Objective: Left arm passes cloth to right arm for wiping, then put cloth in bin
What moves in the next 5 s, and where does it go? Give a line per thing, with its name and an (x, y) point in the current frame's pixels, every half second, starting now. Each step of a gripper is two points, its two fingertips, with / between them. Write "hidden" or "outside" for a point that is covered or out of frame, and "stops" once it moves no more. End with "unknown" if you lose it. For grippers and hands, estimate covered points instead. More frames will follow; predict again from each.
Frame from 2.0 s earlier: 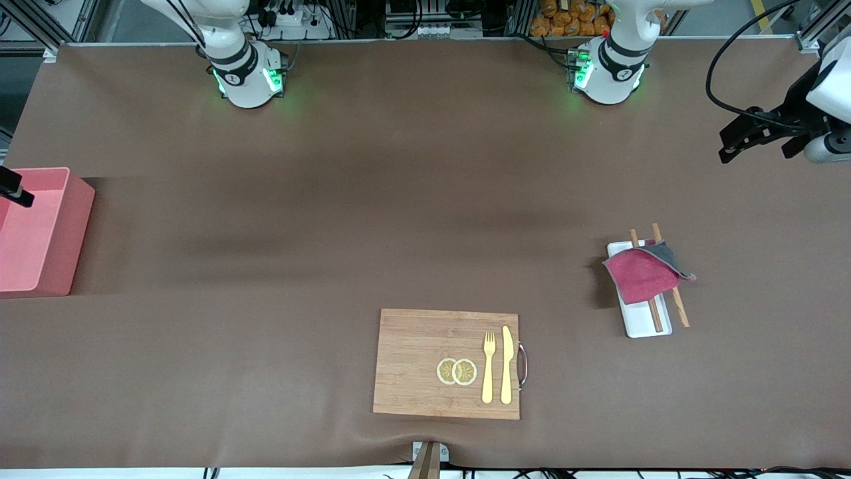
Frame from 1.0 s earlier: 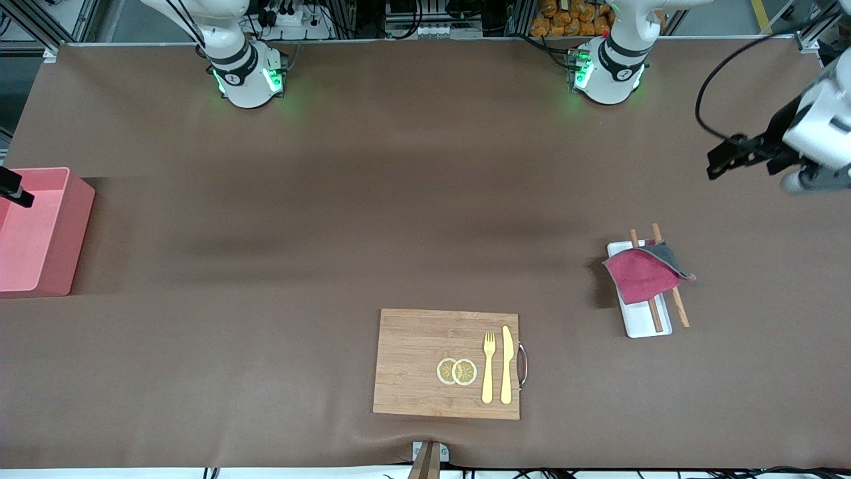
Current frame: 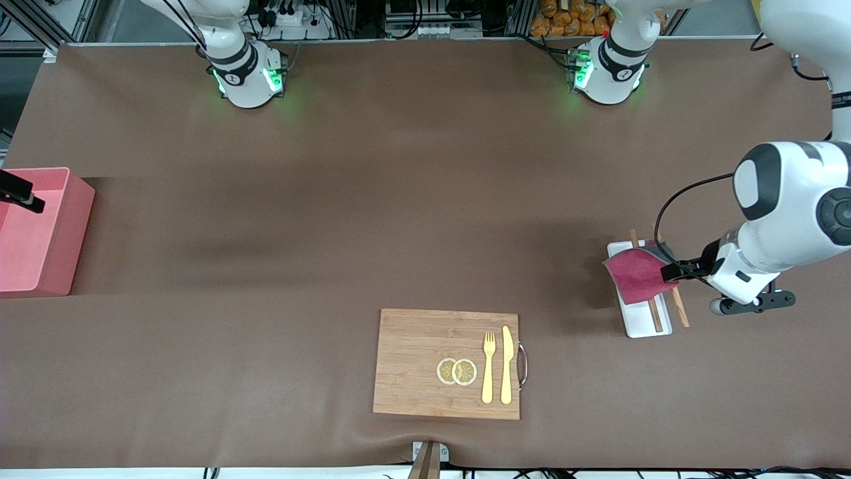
pink and grey cloth: (646, 271) (646, 271) (646, 271) (645, 271) (646, 271) (648, 273) (648, 263) (587, 250) (472, 242) (386, 242) (351, 256)
robot's left gripper: (666, 279)/(707, 273) (655, 279)/(692, 273) (654, 278)/(681, 274) (660, 278)/(678, 274) (670, 278)/(675, 277) (672, 278)/(674, 278) (674, 266)/(676, 266) (602, 242)/(604, 241) (487, 230)/(489, 230) (396, 236)/(398, 235) (358, 250)/(360, 248)
robot's right gripper: outside/(41, 208) outside/(41, 209) outside/(46, 201) outside/(48, 201) outside/(49, 202) (4, 207)/(54, 203) (12, 205)/(58, 206) (119, 212)/(146, 234) (194, 226)/(200, 268) (264, 250)/(265, 296) (322, 237)/(332, 279)

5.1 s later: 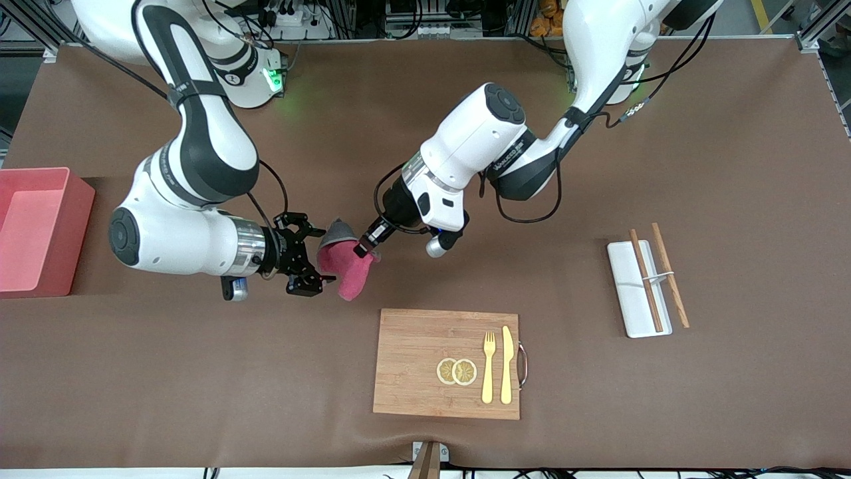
pink and grey cloth: (344, 261) (352, 257) (355, 255) (351, 259) (346, 266) (327, 271) (251, 276) (193, 276) (216, 277) (239, 278) (312, 267)
robot's left gripper: (357, 253)/(358, 251) (353, 253)/(354, 252) (354, 255)/(355, 254) (364, 267)/(377, 250) (460, 265)/(488, 236) (599, 245)/(641, 228) (711, 235)/(757, 227) (737, 220)/(792, 212) (734, 213)/(791, 205) (742, 203)/(801, 194) (743, 187)/(802, 179)
robot's right gripper: (325, 234)/(334, 276) (352, 218)/(363, 258) (348, 243)/(349, 250) (344, 245)/(344, 246) (337, 255)/(338, 257) (318, 261)/(319, 262) (239, 273)/(239, 274) (133, 262)/(134, 263) (128, 257)/(129, 258) (224, 272)/(225, 273) (307, 259)/(308, 260)

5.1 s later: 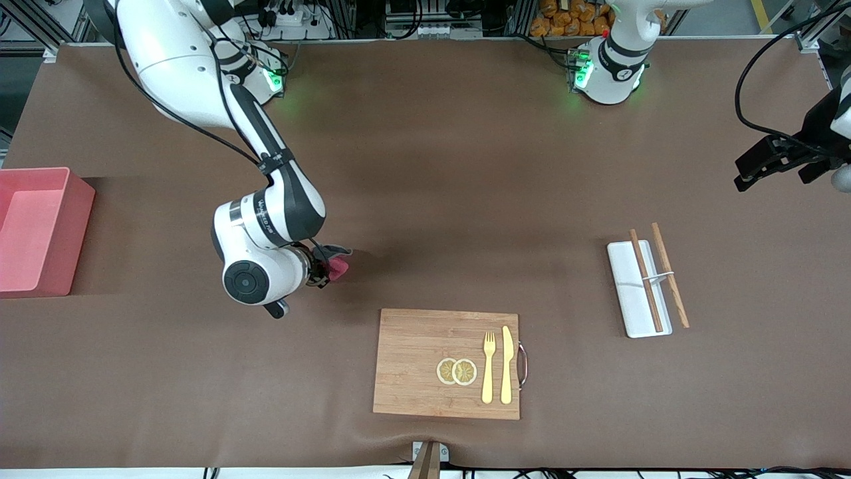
pink and grey cloth: (332, 263) (260, 278) (137, 276) (16, 217) hidden (5, 226) (13, 232) (22, 238) stops
robot's left gripper: (740, 187)/(799, 179) (736, 187)/(796, 180) (738, 187)/(798, 181) (740, 186)/(799, 181) (738, 188)/(798, 182) (733, 189)/(792, 183) (732, 189)/(790, 184) (728, 192)/(786, 186) (727, 195)/(784, 189) (726, 195)/(783, 190) (727, 186)/(784, 181)
robot's right gripper: (316, 258)/(318, 259) (250, 271)/(251, 272) (132, 274)/(133, 275) outside outside outside outside/(2, 239) outside/(9, 259) outside/(6, 259) (5, 251)/(48, 262) (77, 247)/(122, 254)

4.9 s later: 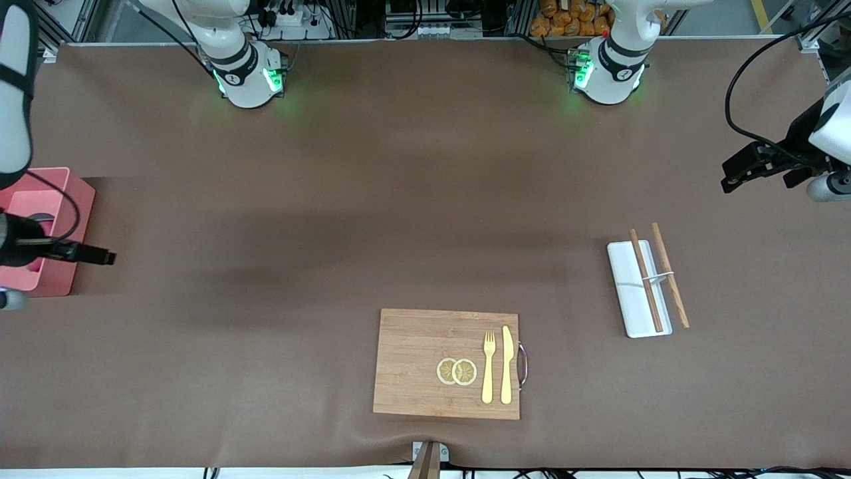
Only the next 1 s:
robot's left gripper: (726, 189)/(783, 184) (730, 174)/(788, 169) (728, 166)/(786, 161)
robot's right gripper: (66, 251)/(111, 259) (81, 220)/(129, 226) (57, 189)/(108, 194)

